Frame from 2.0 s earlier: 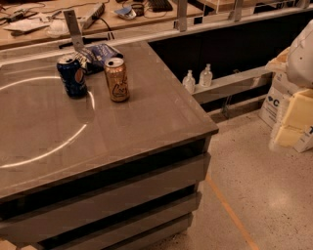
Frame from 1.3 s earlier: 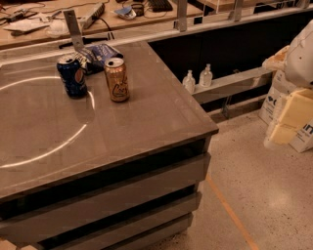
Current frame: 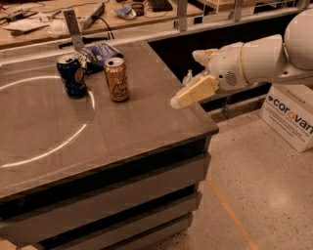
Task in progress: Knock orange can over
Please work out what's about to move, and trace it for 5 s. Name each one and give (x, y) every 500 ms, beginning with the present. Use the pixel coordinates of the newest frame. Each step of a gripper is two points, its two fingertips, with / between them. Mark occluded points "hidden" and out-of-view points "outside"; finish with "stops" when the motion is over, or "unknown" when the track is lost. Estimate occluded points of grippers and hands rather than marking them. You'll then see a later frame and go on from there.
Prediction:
orange soda can: (117, 80) (117, 80) (117, 80) (117, 80) (117, 80) (117, 80) (117, 80) (116, 71) (116, 62) (117, 63) (116, 65)
robot gripper: (173, 104)/(194, 54) (171, 107)/(194, 58) (164, 111)/(186, 66) (152, 109)/(173, 67) (135, 102)/(157, 62) (122, 100)/(142, 62) (110, 97)/(124, 66) (109, 87)/(120, 59) (109, 77)/(116, 52) (113, 79)/(114, 51) (112, 82)/(110, 52)

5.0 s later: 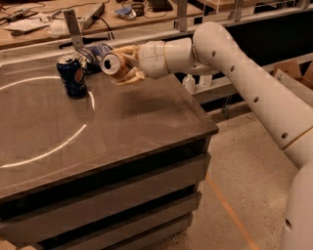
orange soda can: (116, 65) (119, 75) (121, 87) (122, 91) (122, 94) (117, 95) (107, 99) (116, 101) (128, 103) (123, 102) (126, 102)
robot gripper: (112, 82)/(110, 52) (121, 91)/(107, 63) (126, 101)/(107, 77) (129, 103)/(108, 83) (132, 106)/(108, 88) (136, 108)/(103, 84) (152, 111)/(93, 72) (147, 107)/(92, 59) (142, 105)/(92, 50) (140, 106)/(92, 50) (152, 102)/(108, 42)

